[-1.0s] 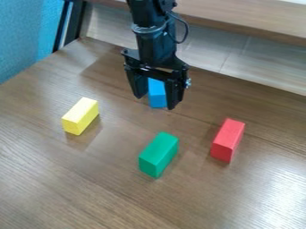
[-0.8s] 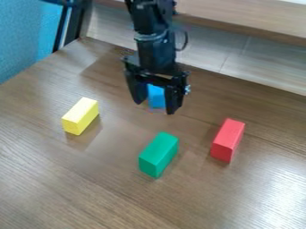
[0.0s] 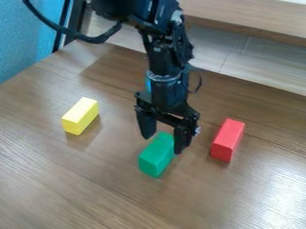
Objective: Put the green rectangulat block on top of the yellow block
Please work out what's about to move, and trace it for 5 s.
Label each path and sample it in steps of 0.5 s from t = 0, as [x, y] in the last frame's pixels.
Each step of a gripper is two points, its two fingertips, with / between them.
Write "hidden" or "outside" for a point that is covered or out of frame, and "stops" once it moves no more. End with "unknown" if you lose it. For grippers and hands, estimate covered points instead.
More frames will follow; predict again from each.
green rectangular block: [159, 155] [159, 155] [160, 156] [130, 134] [100, 111] [74, 93] [67, 93] [69, 98] [69, 102] [71, 106] [71, 106]
black robot gripper: [148, 137]/[179, 152] [146, 152]/[176, 168] [148, 161]/[169, 172] [119, 139]/[140, 149] [89, 117]/[112, 126] [63, 100]/[87, 107] [55, 100]/[79, 106] [57, 106]/[80, 111] [57, 110]/[82, 116] [57, 112]/[86, 118] [55, 103]/[87, 109]

